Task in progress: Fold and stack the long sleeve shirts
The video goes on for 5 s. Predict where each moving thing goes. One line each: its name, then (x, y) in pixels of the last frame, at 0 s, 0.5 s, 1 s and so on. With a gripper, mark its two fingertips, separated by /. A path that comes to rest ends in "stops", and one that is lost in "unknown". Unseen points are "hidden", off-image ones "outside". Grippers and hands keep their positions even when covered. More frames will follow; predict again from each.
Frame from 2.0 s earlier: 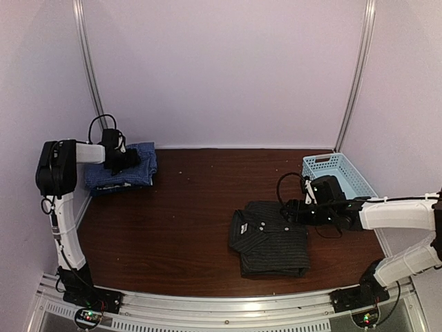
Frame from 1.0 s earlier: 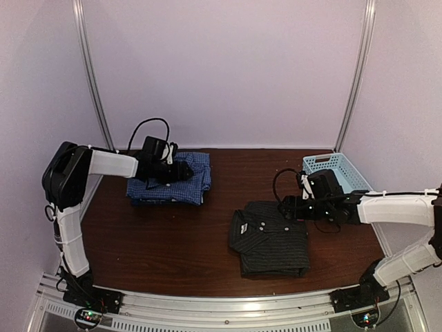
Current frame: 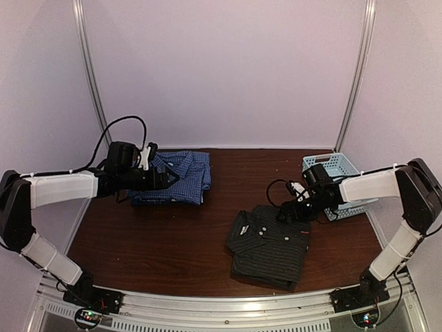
dark pinstriped shirt: (269, 246) (260, 261) (236, 263) (223, 264) (232, 259) (236, 253) (234, 253) (232, 254) (229, 255) (226, 253) (214, 207)
left gripper: (179, 179)/(178, 176) (177, 210)/(176, 205) (186, 253)/(185, 249) (183, 261)/(183, 257) (199, 254)/(199, 250) (204, 222)/(204, 218) (201, 234)/(200, 231) (197, 248)/(197, 245) (196, 257)/(196, 254) (198, 254)/(198, 251) (188, 198)/(188, 195)
right gripper: (278, 221)/(276, 216) (287, 251)/(285, 246) (267, 257)/(265, 253) (253, 257)/(252, 252) (257, 248)/(255, 243) (276, 246)/(273, 239) (268, 248)/(266, 243) (259, 251)/(258, 246) (253, 254)/(253, 249) (252, 253)/(252, 249) (239, 207)/(239, 204)

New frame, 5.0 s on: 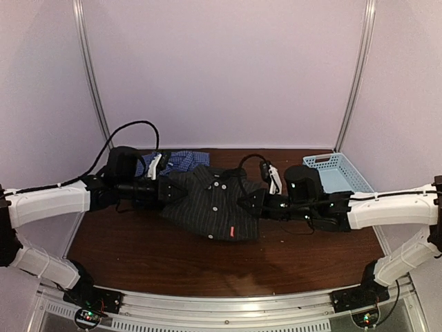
dark pinstriped shirt: (213, 203) (179, 150) (168, 170) (167, 170) (167, 170) (167, 171) stops
left gripper: (187, 194)/(187, 191) (154, 149)/(154, 146) (142, 168)/(142, 165) (140, 165)/(140, 162) (137, 145)/(137, 142) (150, 144)/(150, 140) (169, 150)/(169, 145) (188, 155)/(188, 150) (183, 161)/(182, 156) (165, 171)/(164, 167) (149, 167)/(149, 162)
right gripper: (238, 204)/(238, 201) (204, 150)/(204, 146) (189, 171)/(189, 168) (198, 169)/(198, 166) (217, 159)/(217, 155) (226, 166)/(226, 162) (233, 178)/(233, 175) (239, 191)/(239, 187) (251, 193)/(248, 187) (269, 191)/(261, 181) (291, 181)/(283, 169)

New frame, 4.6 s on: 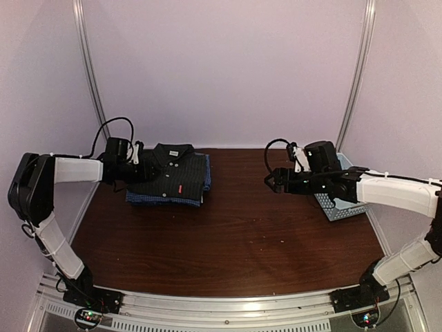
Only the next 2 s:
left gripper: (160, 174)/(160, 170) (145, 164)/(146, 159) (131, 153)/(132, 148) (120, 152)/(124, 144) (115, 156)/(121, 143)
right gripper: (274, 191)/(264, 180) (297, 178)/(289, 165) (321, 165)/(314, 150) (336, 164)/(329, 146) (341, 169)/(334, 149)

